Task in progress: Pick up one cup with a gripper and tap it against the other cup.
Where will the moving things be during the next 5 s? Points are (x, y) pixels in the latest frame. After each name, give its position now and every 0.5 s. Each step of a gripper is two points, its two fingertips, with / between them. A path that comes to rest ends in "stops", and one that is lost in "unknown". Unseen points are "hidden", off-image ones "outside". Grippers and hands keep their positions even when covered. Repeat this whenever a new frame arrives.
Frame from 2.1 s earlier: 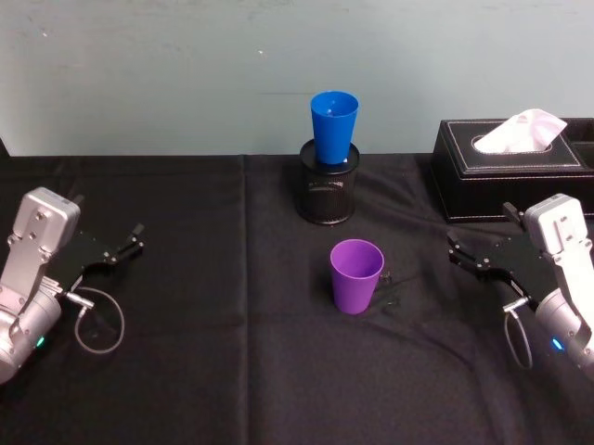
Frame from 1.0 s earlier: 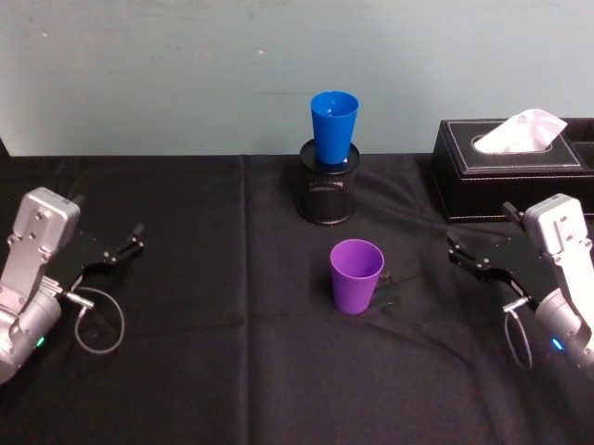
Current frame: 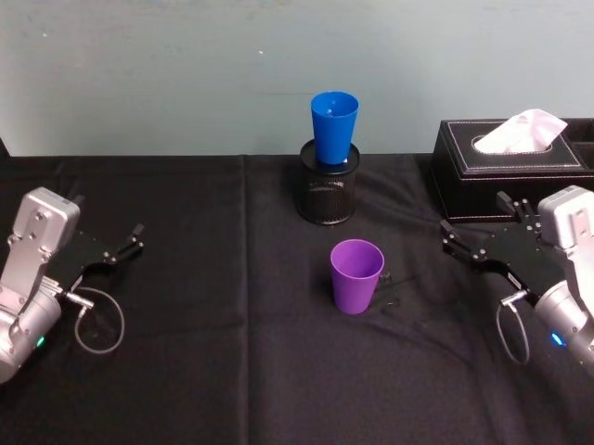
purple plastic cup: (355, 274) (355, 274) (355, 274) (354, 274) (354, 273) (354, 273) (353, 273) (356, 253) (360, 212) (357, 198) (355, 198)
robot's right gripper: (446, 225)/(499, 198) (422, 275)/(469, 242) (381, 313)/(420, 273) (345, 296)/(382, 259) (331, 286)/(369, 251) (328, 280)/(366, 246) (331, 275)/(361, 249) (335, 257)/(364, 232) (337, 208)/(368, 184) (332, 197)/(363, 172) (332, 196)/(363, 172)

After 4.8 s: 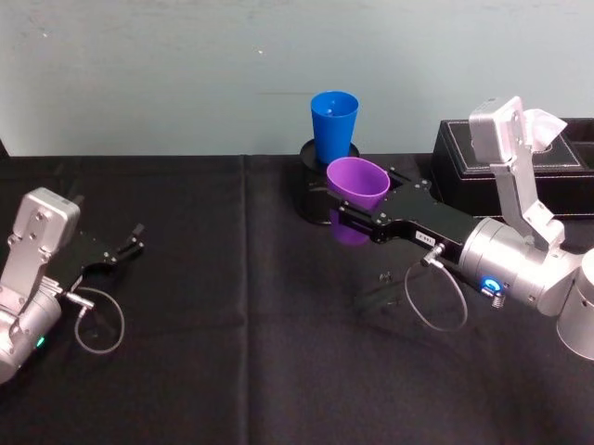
purple plastic cup: (355, 198) (355, 198) (355, 198) (355, 198) (355, 198) (355, 198) (355, 198) (354, 196) (345, 182) (338, 167) (335, 153)
robot's right gripper: (332, 196)/(363, 172) (332, 197)/(364, 172) (332, 196)/(364, 172) (332, 197)/(364, 172) (332, 197)/(364, 172) (332, 197)/(364, 172) (332, 197)/(364, 172) (332, 197)/(364, 172) (325, 184)/(357, 161) (315, 162)/(347, 142) (312, 149)/(344, 130)

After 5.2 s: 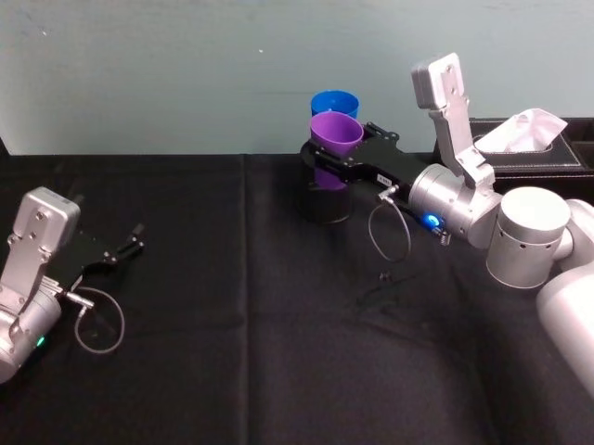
purple plastic cup: (334, 148) (334, 140) (333, 132) stops
robot's right gripper: (313, 144)/(345, 126) (312, 134)/(344, 117) (312, 125)/(344, 109) stops

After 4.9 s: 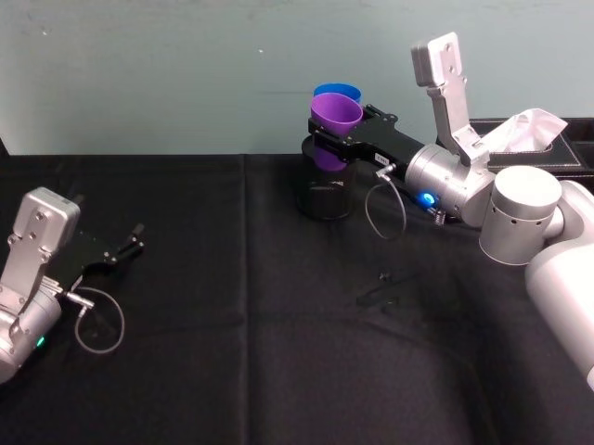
purple plastic cup: (334, 129) (334, 129) (334, 129) (334, 129) (335, 136) (339, 154) (350, 211) (354, 252) (351, 265) (349, 271) (348, 273)
robot's right gripper: (313, 124)/(345, 108) (313, 124)/(345, 108) (313, 124)/(345, 108) (313, 124)/(345, 108) (311, 127)/(343, 110) (317, 149)/(348, 131) (329, 208)/(359, 186) (333, 252)/(363, 230) (330, 265)/(359, 242) (327, 270)/(357, 248) (327, 272)/(356, 249)

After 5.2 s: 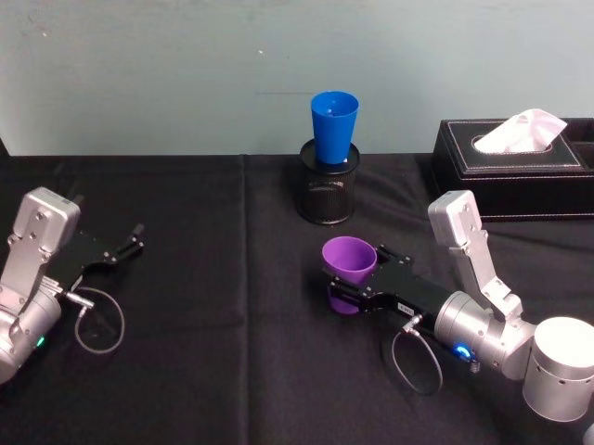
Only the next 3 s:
robot's right gripper: (326, 272)/(356, 249) (322, 276)/(362, 244) (350, 211)/(400, 184) (404, 210)/(459, 192) stops

